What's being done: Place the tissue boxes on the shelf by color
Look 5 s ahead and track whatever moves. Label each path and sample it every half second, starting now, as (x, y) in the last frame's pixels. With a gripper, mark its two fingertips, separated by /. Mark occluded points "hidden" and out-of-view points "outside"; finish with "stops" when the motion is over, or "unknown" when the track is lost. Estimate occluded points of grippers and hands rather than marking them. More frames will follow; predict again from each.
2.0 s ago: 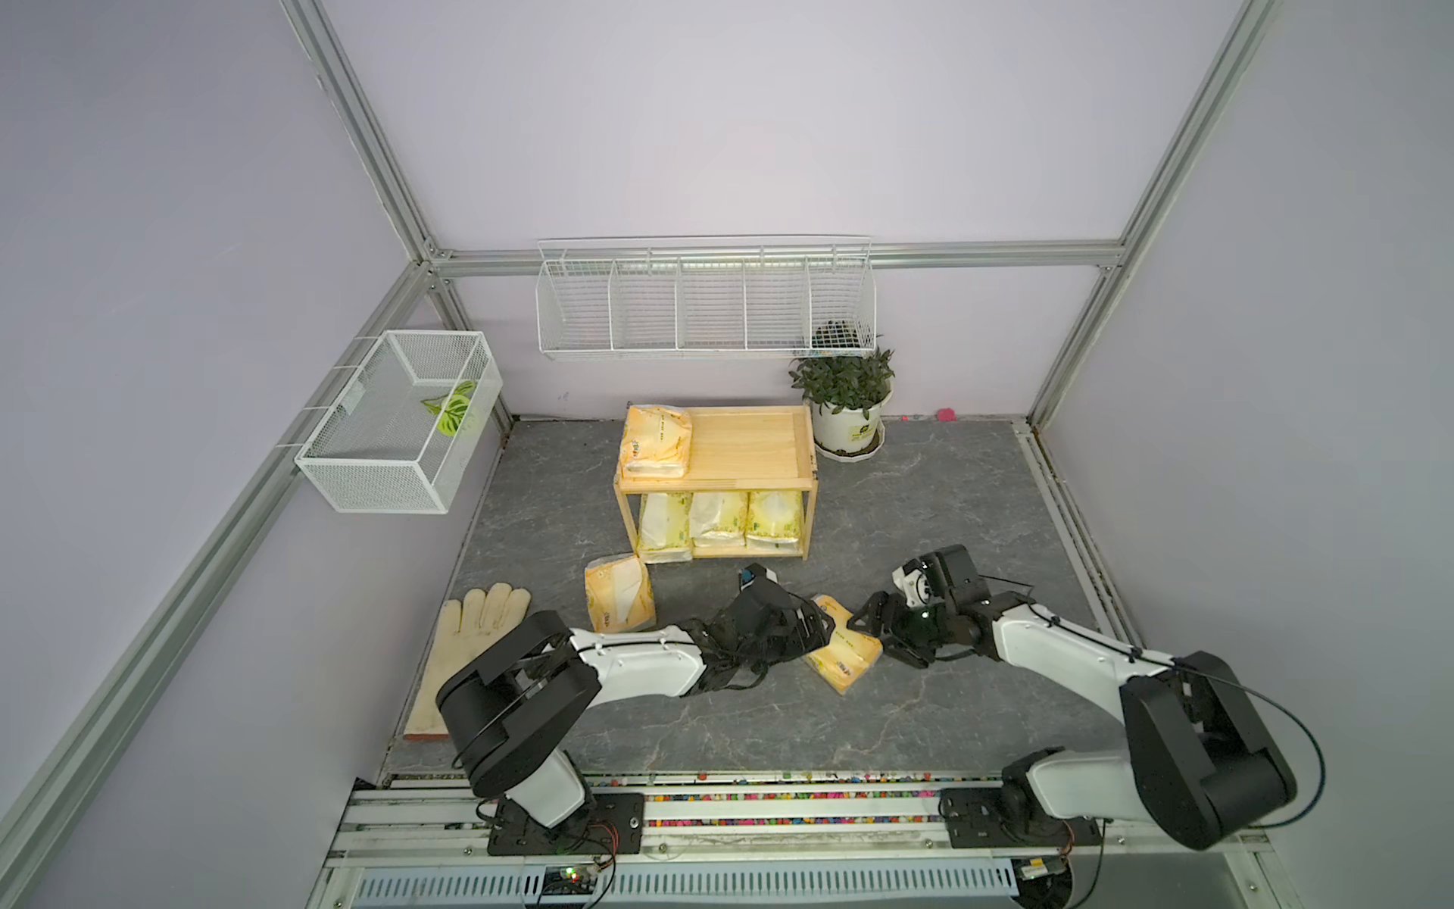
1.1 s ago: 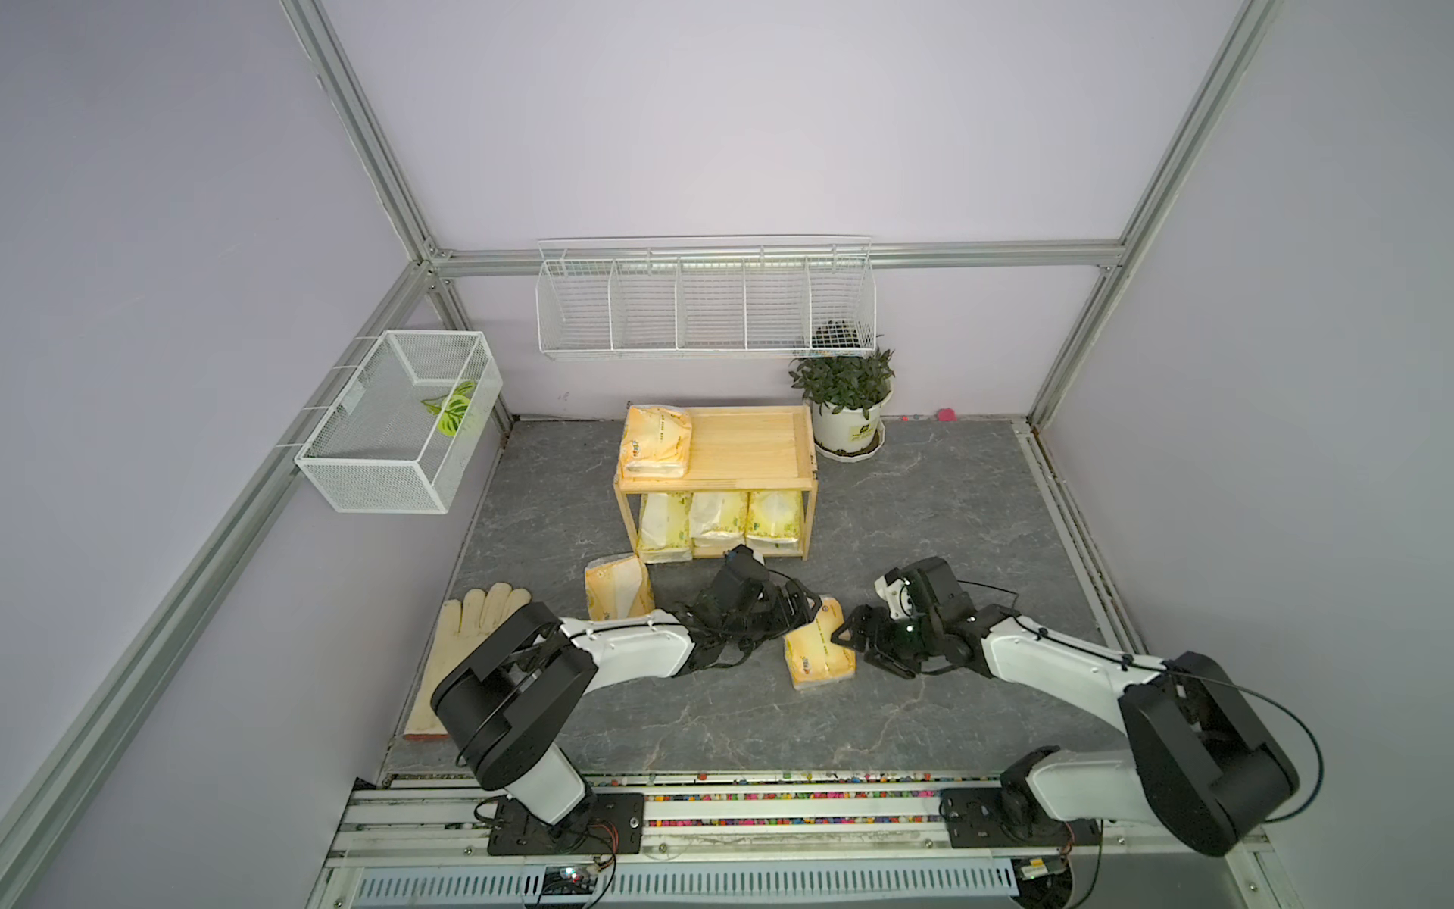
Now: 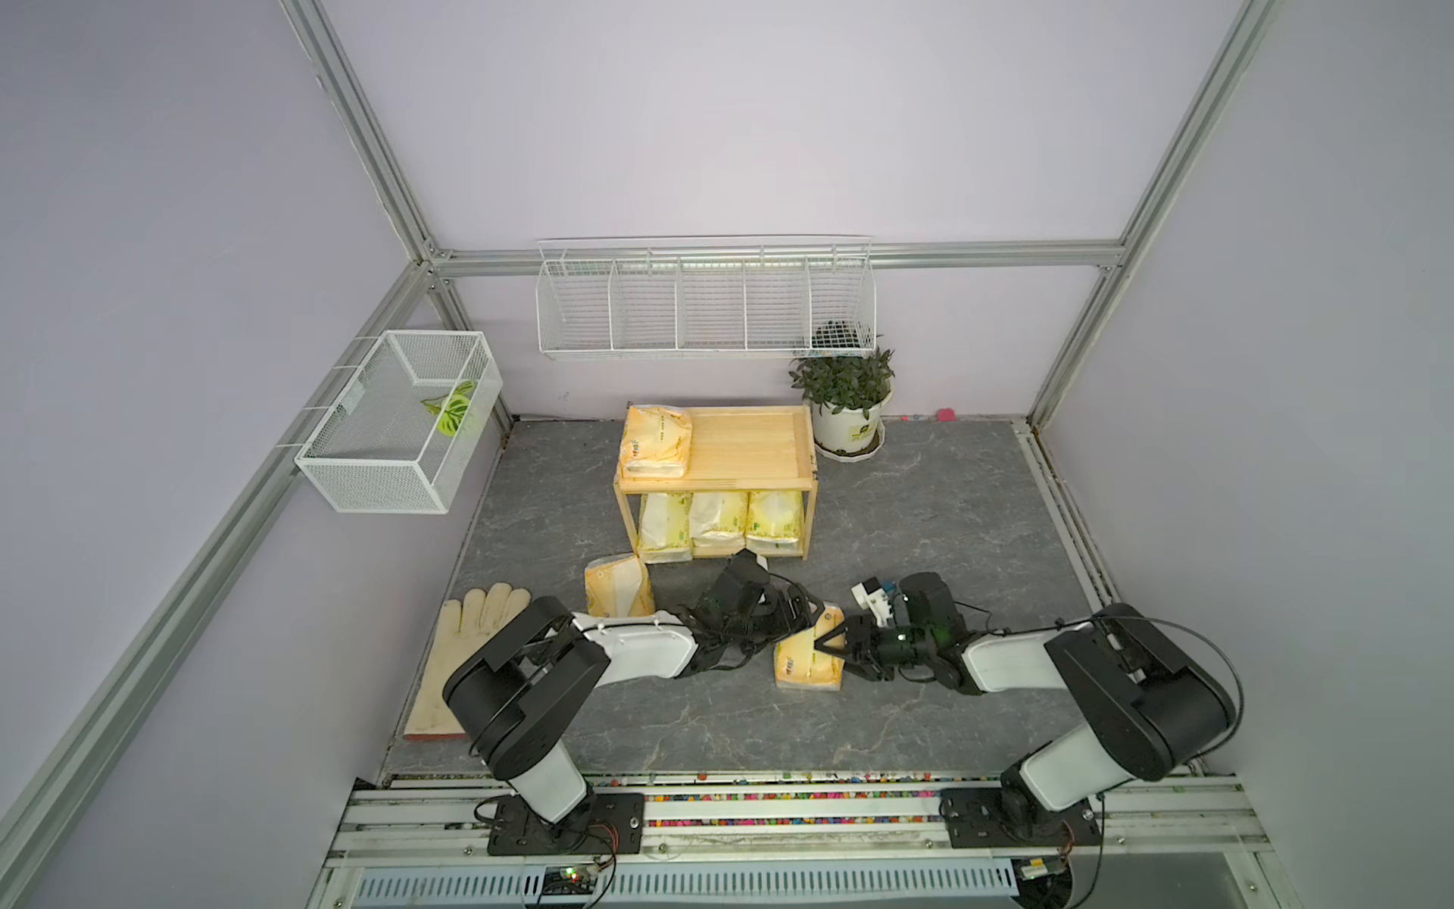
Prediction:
orange tissue pack: (811, 648) (811, 628) (805, 592) (779, 510) (745, 454) (734, 438) stops
robot's left gripper: (781, 630)/(824, 609) (778, 592)/(825, 574) (679, 518)/(734, 494) (633, 499)/(688, 470) (627, 481)/(682, 454) (623, 480)/(678, 452) (622, 483)/(677, 456) stops
robot's right gripper: (815, 645)/(827, 658) (824, 645)/(832, 653) (818, 597)/(825, 604) (793, 515)/(799, 522) (758, 451)/(767, 461) (745, 437)/(755, 448) (731, 411)/(754, 433) (752, 440)/(787, 455) (742, 443)/(778, 453) (720, 446)/(755, 455) (721, 444)/(757, 453)

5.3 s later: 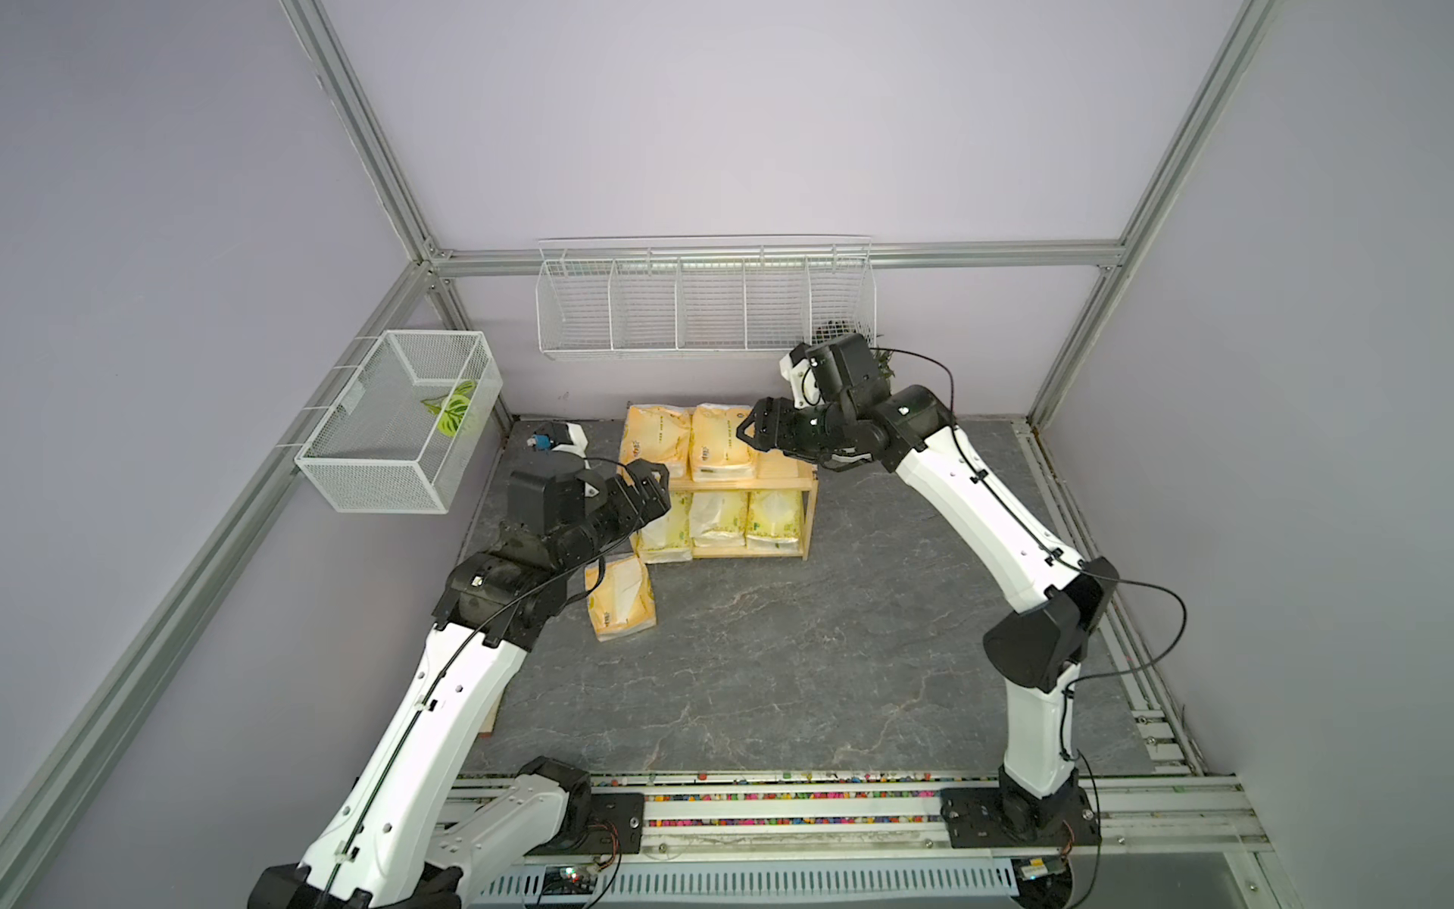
orange tissue pack with protruding tissue: (620, 598) (620, 598) (620, 598) (619, 598) (616, 597) (617, 600) (642, 616) (684, 635) (720, 650) stops
robot's left gripper: (610, 500)/(665, 471) (583, 584)/(634, 541) (571, 626)/(610, 574) (566, 617)/(602, 564) (570, 613)/(606, 561) (571, 611)/(607, 560) (570, 610)/(607, 559) (599, 631)/(636, 585) (651, 637)/(691, 604) (682, 644)/(723, 615) (692, 641)/(732, 613)
robot's right gripper: (739, 433)/(775, 442) (731, 544)/(769, 541) (695, 619)/(733, 611) (650, 624)/(680, 621) (634, 616)/(655, 614) (642, 617)/(645, 617) (670, 637)/(671, 637) (733, 664)/(734, 664) (765, 644)/(794, 646) (753, 648)/(783, 655) (726, 655)/(751, 663)

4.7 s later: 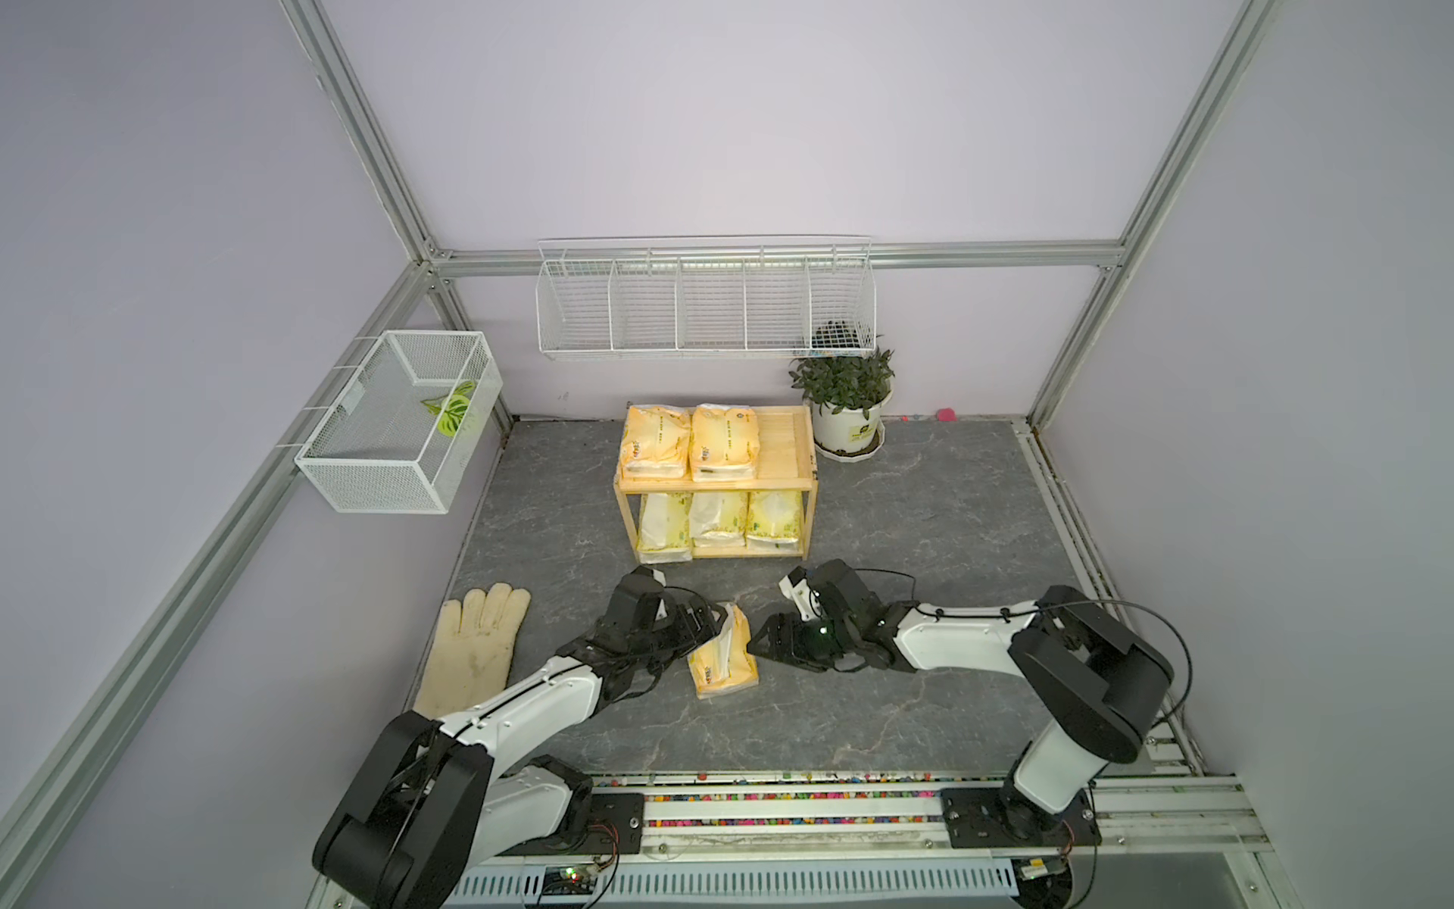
orange tissue pack with protruding tissue: (720, 650) (718, 652) (726, 657) (743, 626) (780, 548) (821, 451) (817, 434) (799, 436) stops
robot's left gripper: (685, 642)/(726, 614) (696, 641)/(736, 613) (694, 636)/(735, 609) (682, 562)/(730, 538) (662, 509)/(716, 486) (658, 497)/(713, 475) stops
robot's right gripper: (747, 649)/(775, 658) (715, 657)/(738, 666) (733, 672)/(740, 676) (745, 646)/(750, 649) (798, 556)/(803, 559) (836, 454)/(840, 458) (824, 447)/(828, 452) (805, 448)/(810, 452) (795, 434)/(814, 446) (820, 442)/(853, 450) (811, 432)/(846, 435)

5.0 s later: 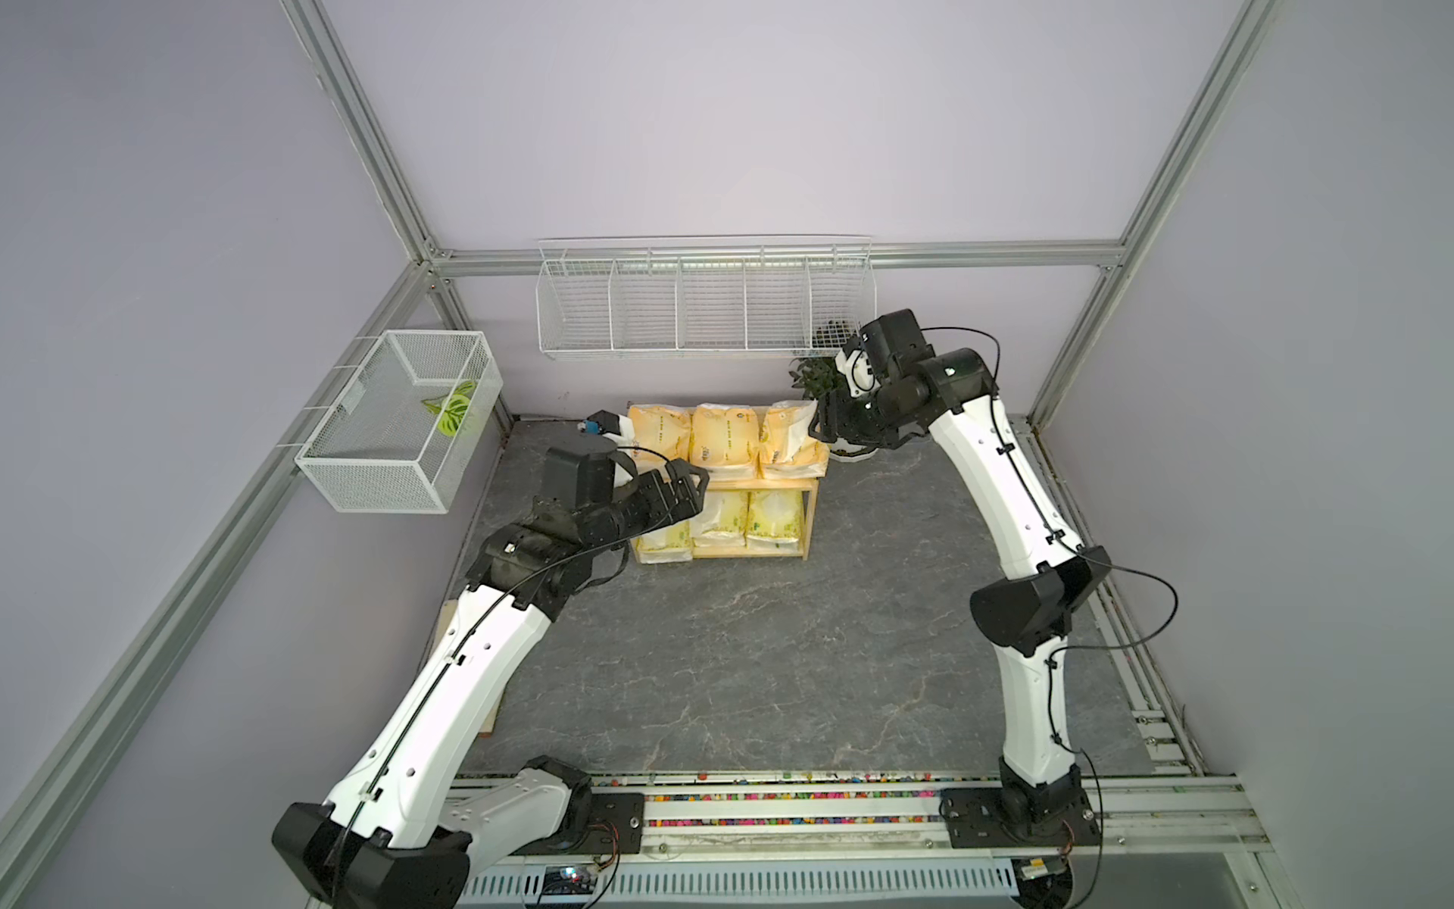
robot's left gripper: (652, 496)/(707, 476) (650, 496)/(706, 476) (650, 497)/(705, 476) (652, 497)/(707, 477) (652, 497)/(707, 477) (652, 497)/(707, 477) (650, 497)/(705, 476) (595, 459)/(661, 437) (536, 494)/(611, 478) (523, 544)/(591, 530) (547, 554)/(606, 544)
robot's right gripper: (811, 432)/(846, 435) (783, 446)/(816, 449) (795, 439)/(832, 441) (802, 428)/(840, 430) (776, 433)/(811, 437) (760, 435)/(793, 440) (774, 432)/(809, 437) (845, 416)/(887, 423) (961, 476)/(1029, 489) (977, 523)/(1044, 535) (951, 546)/(1010, 551)

